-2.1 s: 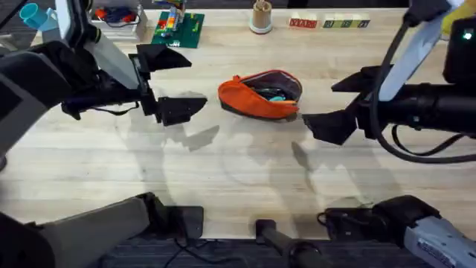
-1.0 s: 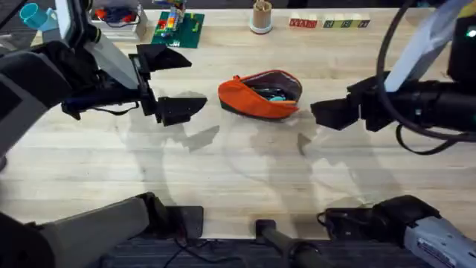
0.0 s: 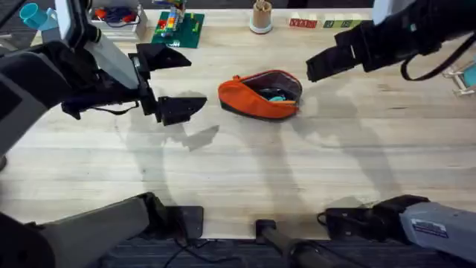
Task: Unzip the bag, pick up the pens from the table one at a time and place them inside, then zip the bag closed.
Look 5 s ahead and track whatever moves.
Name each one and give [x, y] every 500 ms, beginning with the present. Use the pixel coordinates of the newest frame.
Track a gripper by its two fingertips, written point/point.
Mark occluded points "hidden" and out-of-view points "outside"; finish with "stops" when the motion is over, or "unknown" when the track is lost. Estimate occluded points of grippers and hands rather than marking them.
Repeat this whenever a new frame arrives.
robot's right gripper: [307, 73]/[344, 61] [300, 61]/[336, 49] [275, 70]/[306, 58] [246, 72]/[277, 55] [222, 76]/[252, 57] [220, 73]/[252, 56] [220, 75]/[253, 58] [214, 58]/[250, 44] [212, 67]/[246, 52] [215, 72]/[249, 58] [217, 76]/[250, 63]

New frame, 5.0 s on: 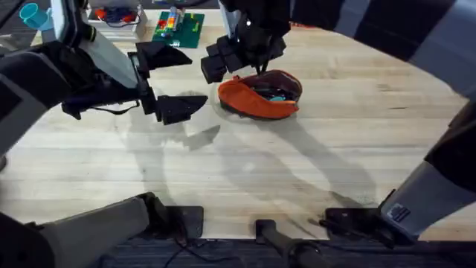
robot's right gripper: [217, 76]/[250, 63] [216, 78]/[248, 66] [216, 77]/[245, 67] [220, 78]/[243, 69] [226, 77]/[237, 73] [232, 75]/[232, 75] [231, 72]/[231, 72] [231, 70]/[231, 70] stops

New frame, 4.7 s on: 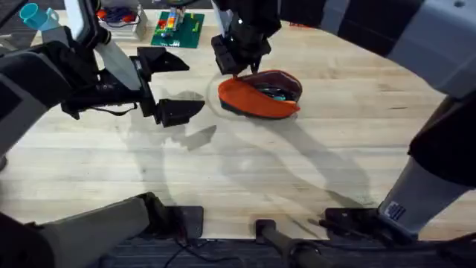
robot's left gripper: [183, 68]/[198, 98] [184, 71]/[198, 101] [192, 77]/[203, 100] [194, 71]/[203, 95] [214, 71]/[221, 98] [222, 74]/[227, 102] [223, 82]/[226, 97] [224, 89]/[224, 90] stops
robot's right gripper: [230, 68]/[230, 68] [230, 68]/[230, 68] [230, 67]/[230, 67] [230, 67]/[230, 67] [230, 67]/[230, 67] [230, 67]/[230, 67] [230, 67]/[230, 67] [230, 68]/[230, 68] [232, 70]/[232, 70] [241, 66]/[241, 66] [266, 55]/[266, 55]

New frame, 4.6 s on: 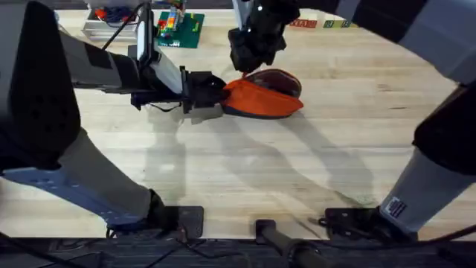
robot's right gripper: [244, 66]/[244, 66] [269, 53]/[269, 53] [273, 51]/[273, 51] [279, 49]/[279, 49] [284, 56]/[284, 56] [277, 34]/[319, 30] [292, 23]/[343, 21] [292, 49]/[350, 44] [291, 49]/[349, 47] [271, 49]/[324, 54] [249, 87]/[294, 89]

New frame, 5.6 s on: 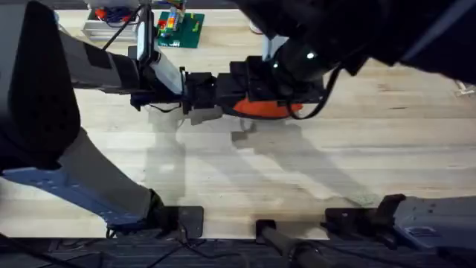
robot's right gripper: [231, 101]/[274, 100] [228, 98]/[271, 99] [226, 96]/[266, 96] [219, 90]/[259, 92] [216, 92]/[254, 93] [219, 90]/[253, 91] [234, 85]/[251, 86] [234, 84]/[250, 86] [233, 86]/[247, 87] [239, 88]/[239, 88] [246, 91]/[246, 91]

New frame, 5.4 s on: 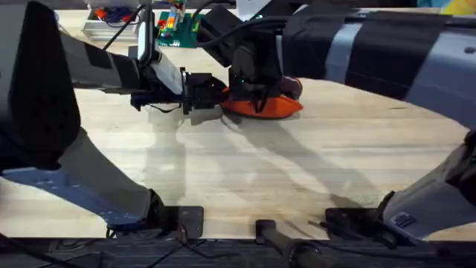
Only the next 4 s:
robot's right gripper: [251, 92]/[251, 92] [260, 89]/[260, 89] [279, 92]/[279, 92] [286, 92]/[286, 92] [293, 92]/[293, 92] [307, 91]/[307, 91] [309, 91]/[309, 91] stops

